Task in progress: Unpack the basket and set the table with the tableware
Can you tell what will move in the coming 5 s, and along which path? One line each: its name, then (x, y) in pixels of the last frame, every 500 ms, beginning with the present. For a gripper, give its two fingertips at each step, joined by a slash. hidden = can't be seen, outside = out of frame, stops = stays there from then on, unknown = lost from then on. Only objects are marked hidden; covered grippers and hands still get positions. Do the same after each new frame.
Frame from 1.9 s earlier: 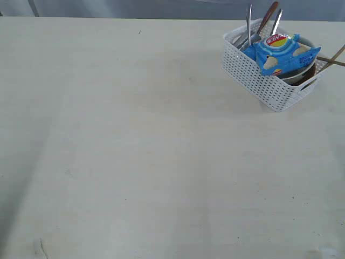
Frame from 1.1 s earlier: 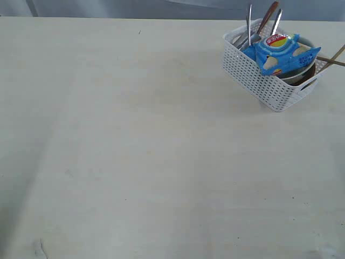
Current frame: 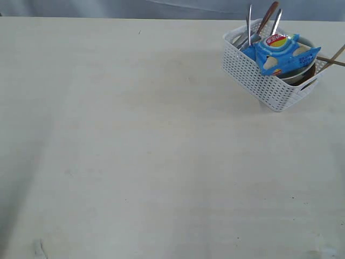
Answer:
blue chip bag: (281, 54) (281, 54) (281, 54) (281, 54) (281, 54) (281, 54) (281, 54) (281, 54) (281, 55) (283, 37) (262, 53)
robot's right gripper: outside outside outside outside outside outside (297, 13)/(315, 13) (285, 50)/(312, 40) (278, 52)/(300, 42) (289, 50)/(289, 50) (284, 33)/(284, 33)

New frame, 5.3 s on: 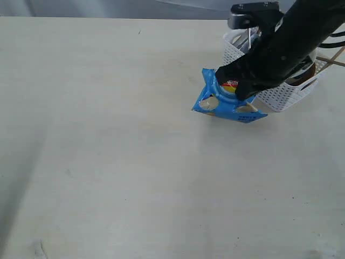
blue chip bag: (229, 97) (226, 106) stops
pale ceramic bowl: (285, 59) (285, 59) (285, 59) (285, 59) (284, 59) (282, 58) (281, 57) (282, 53) (284, 46) (289, 34) (292, 29)
robot's right gripper: (239, 97)/(239, 97) (233, 106)/(233, 106) (222, 107)/(246, 106) (235, 67)/(262, 64) (307, 31)/(338, 32) (299, 42)/(326, 44) (305, 54)/(311, 54) (307, 50)/(310, 50) (311, 39)/(314, 39) (316, 28)/(319, 29) (325, 6)/(328, 6)

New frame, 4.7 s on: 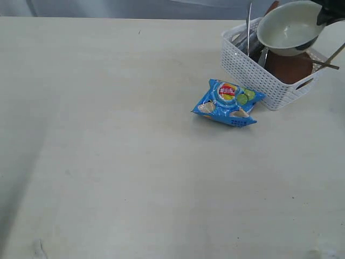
pale ceramic bowl: (292, 29) (293, 29) (256, 115) (226, 186) (225, 183) (228, 181) stops
robot's right gripper: (320, 23)/(323, 23) (324, 20)/(327, 21) (262, 166)/(265, 165) (253, 175)/(256, 175) (252, 171)/(255, 171) (249, 173)/(259, 172) (236, 172)/(270, 169) (259, 122)/(282, 116) (281, 39)/(306, 25) (304, 51)/(325, 38) (309, 66)/(325, 52)

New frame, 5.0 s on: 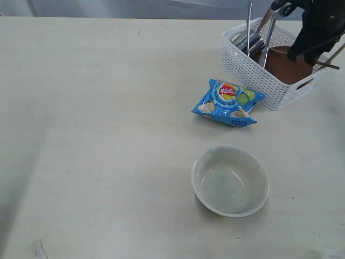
wooden chopstick: (301, 58) (301, 58) (301, 58) (301, 58) (301, 58) (301, 57) (301, 56) (303, 49) (305, 48) (307, 54) (309, 55)
robot's right gripper: (309, 66)/(325, 52) (312, 70)/(323, 59) (310, 67)/(321, 56) (309, 67)/(320, 56) (310, 69)/(318, 62) (313, 67)/(316, 64) (314, 66)/(316, 64) (317, 61)/(320, 58) (325, 60)/(327, 57) (327, 66)/(330, 63) (331, 68)/(334, 65)

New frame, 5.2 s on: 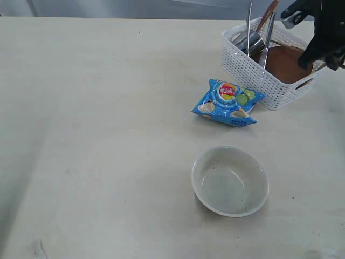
wooden chopstick: (309, 55) (320, 51) (328, 56) (237, 162) (227, 180) (227, 189) (241, 179) (223, 173) (220, 173) (222, 175) (218, 173)
robot's right gripper: (333, 69)/(336, 66) (341, 69)/(344, 66) outside (240, 194)/(245, 193) (228, 229)/(233, 229) (219, 236)/(224, 237) (239, 206)/(244, 207) (218, 204)/(223, 204) (216, 201)/(221, 201) (216, 197)/(221, 197) (216, 203)/(221, 203)

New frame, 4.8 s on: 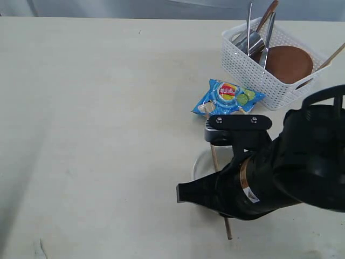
robot's right gripper: (217, 203)/(222, 203) (218, 204)/(223, 204) (218, 204)/(223, 204) (213, 204)/(229, 204) (214, 201)/(231, 201) (301, 83)/(321, 88) outside outside outside outside outside

